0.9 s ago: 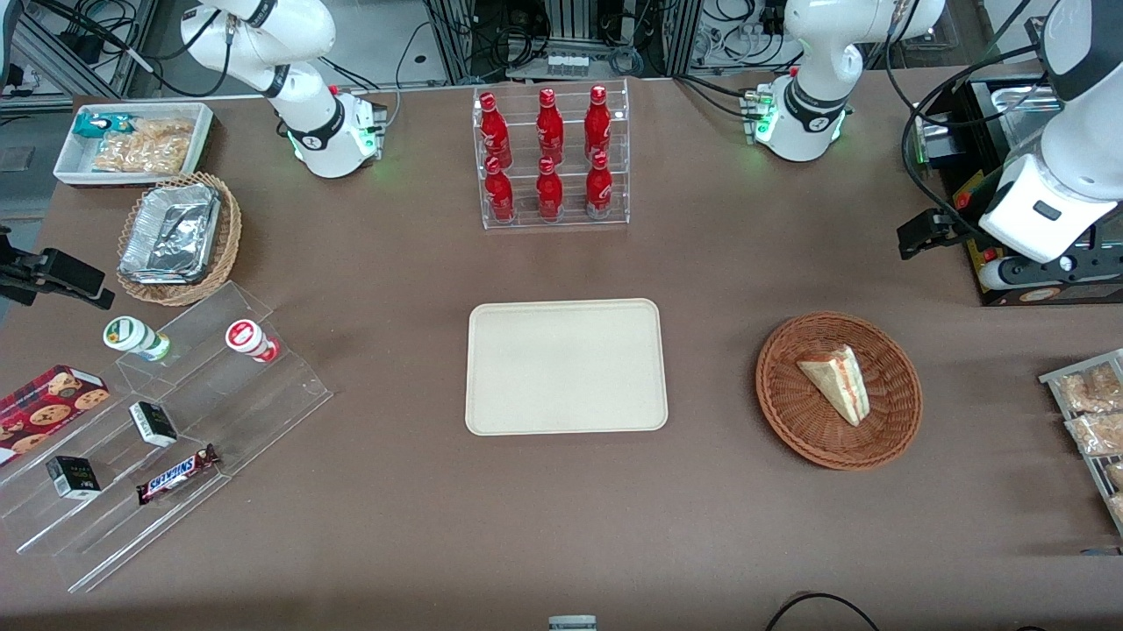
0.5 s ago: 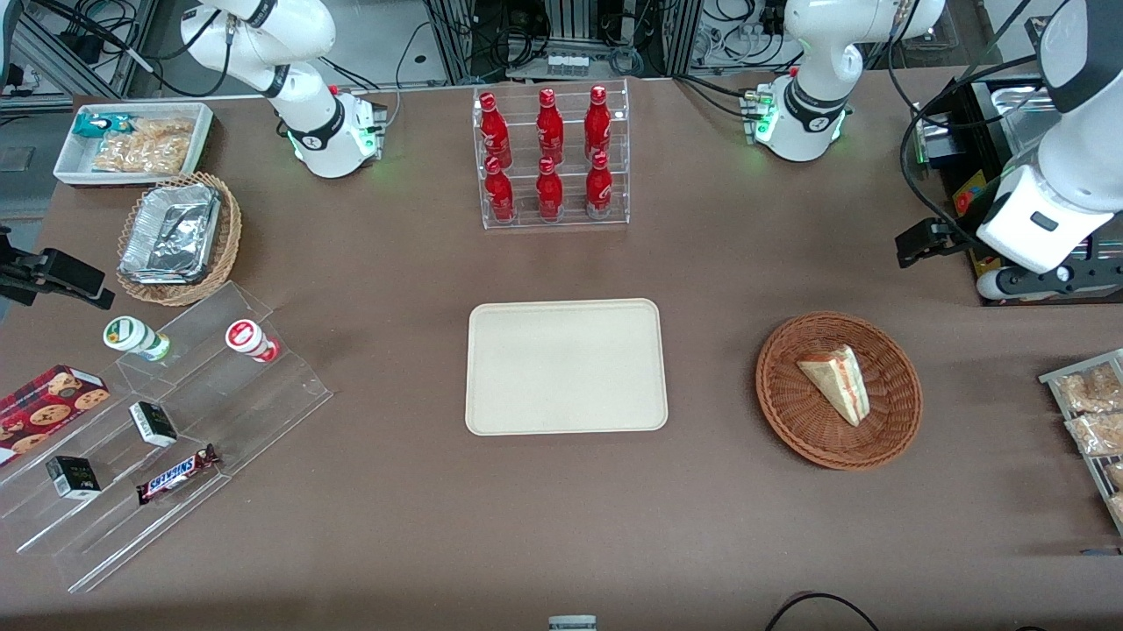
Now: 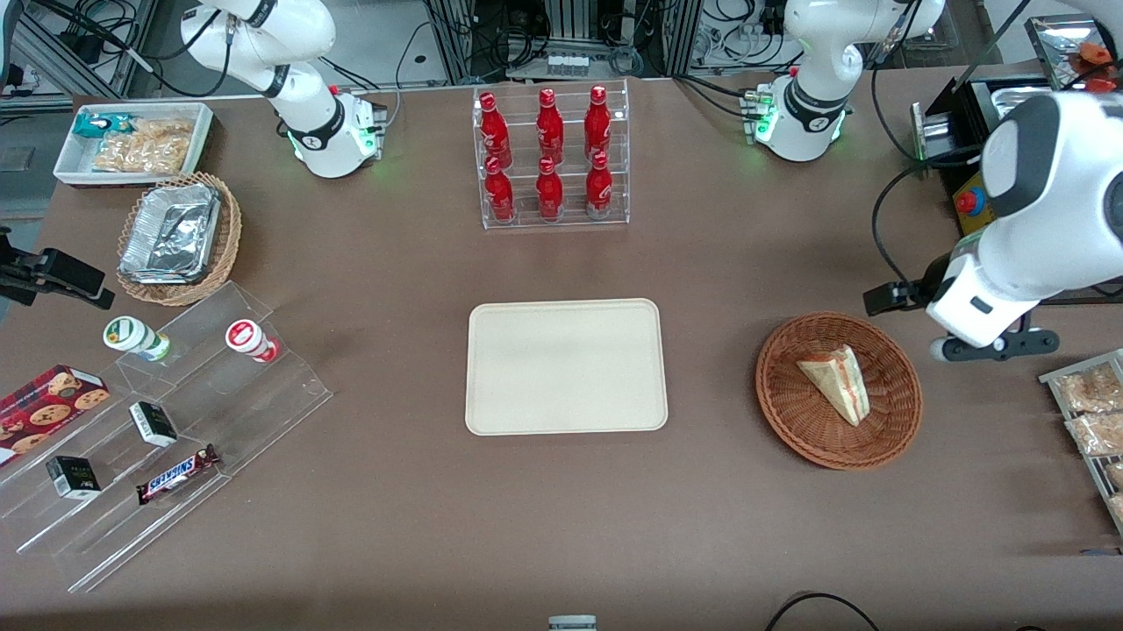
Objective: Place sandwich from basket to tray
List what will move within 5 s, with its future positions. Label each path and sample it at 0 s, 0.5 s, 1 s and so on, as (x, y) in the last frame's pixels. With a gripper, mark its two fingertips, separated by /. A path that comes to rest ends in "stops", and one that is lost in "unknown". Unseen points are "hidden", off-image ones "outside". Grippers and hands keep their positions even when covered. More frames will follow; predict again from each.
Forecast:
triangular sandwich: (837, 382) (837, 382) (838, 383) (839, 384) (840, 385) (826, 375) (737, 376) (659, 374) (587, 369) (568, 367) (567, 366)
gripper: (871, 310)/(933, 303) (840, 342)/(894, 336) (824, 366)/(865, 345) (826, 380)/(858, 352) (831, 380)/(844, 365) (827, 365)/(833, 361) (747, 369)/(755, 368) (638, 359)/(646, 357) (575, 354)/(582, 353) (560, 351)/(575, 348) (542, 353)/(590, 346)

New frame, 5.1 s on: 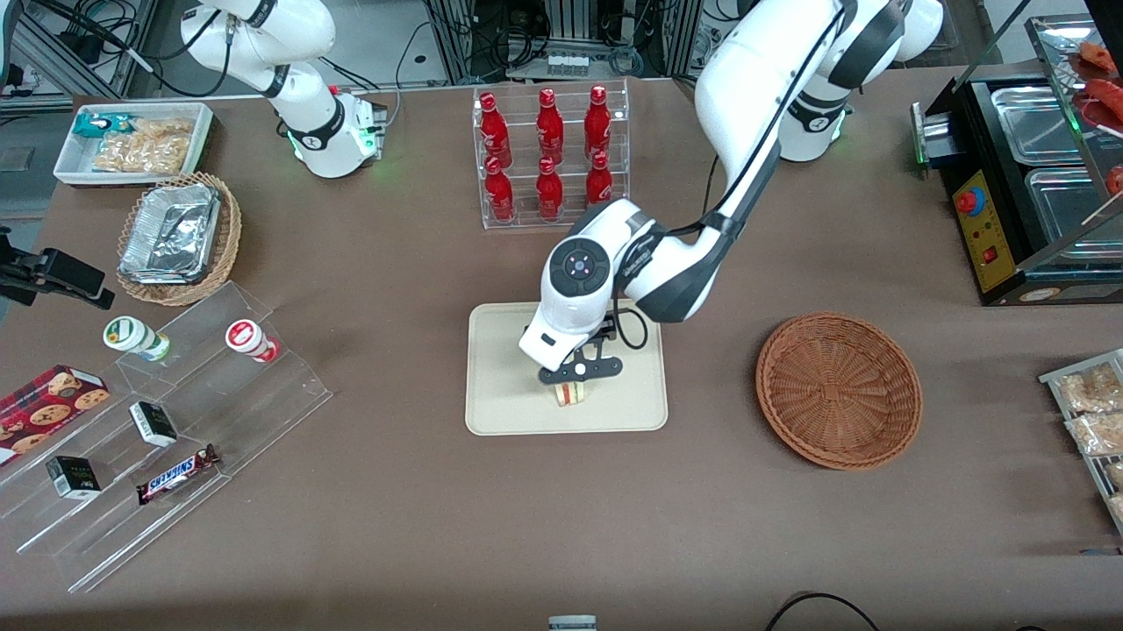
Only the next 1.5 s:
gripper: (544, 350)/(593, 343) (598, 335)/(654, 323) (695, 341)/(754, 326) (815, 295)/(880, 285)

